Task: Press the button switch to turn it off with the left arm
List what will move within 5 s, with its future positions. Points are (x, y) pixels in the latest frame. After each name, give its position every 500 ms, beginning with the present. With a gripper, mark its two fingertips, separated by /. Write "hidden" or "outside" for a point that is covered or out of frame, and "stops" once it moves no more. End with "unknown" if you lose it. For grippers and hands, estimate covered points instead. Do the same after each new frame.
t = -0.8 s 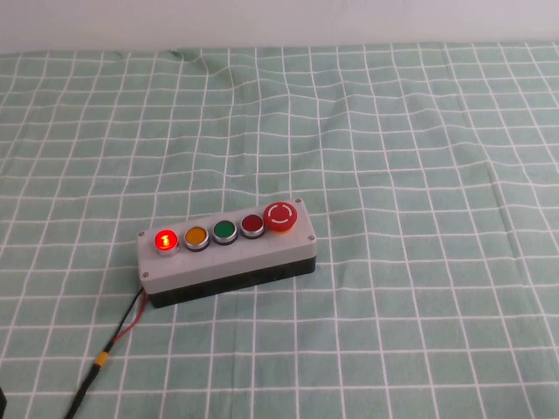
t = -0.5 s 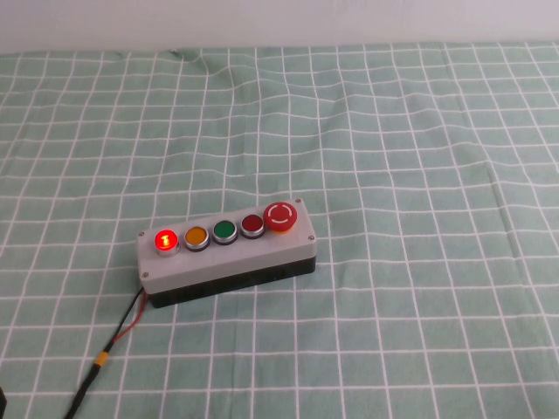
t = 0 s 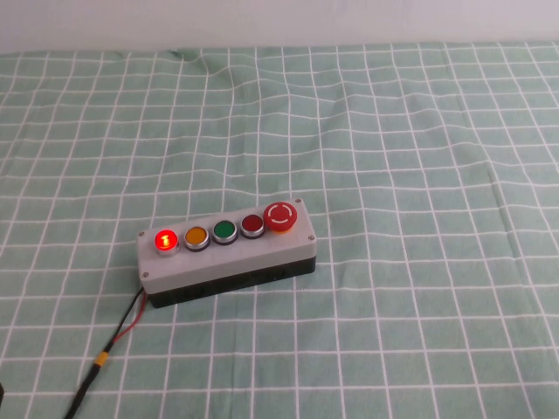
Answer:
robot's left gripper: outside outside outside outside outside (40, 105)/(40, 105) (99, 149)/(99, 149) (146, 202)/(146, 202) (168, 236)/(168, 236) (153, 170)/(153, 170) outside

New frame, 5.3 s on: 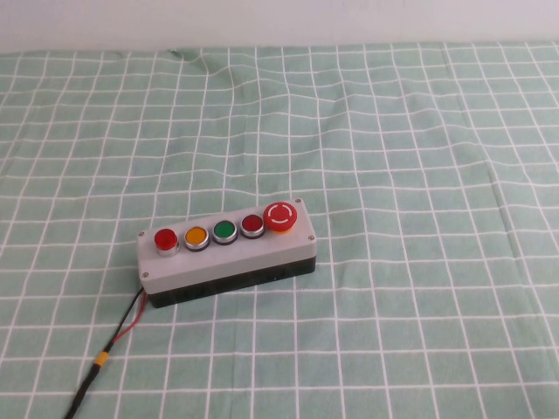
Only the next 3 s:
robot's left gripper: outside outside (4, 301)/(4, 301) outside outside outside outside

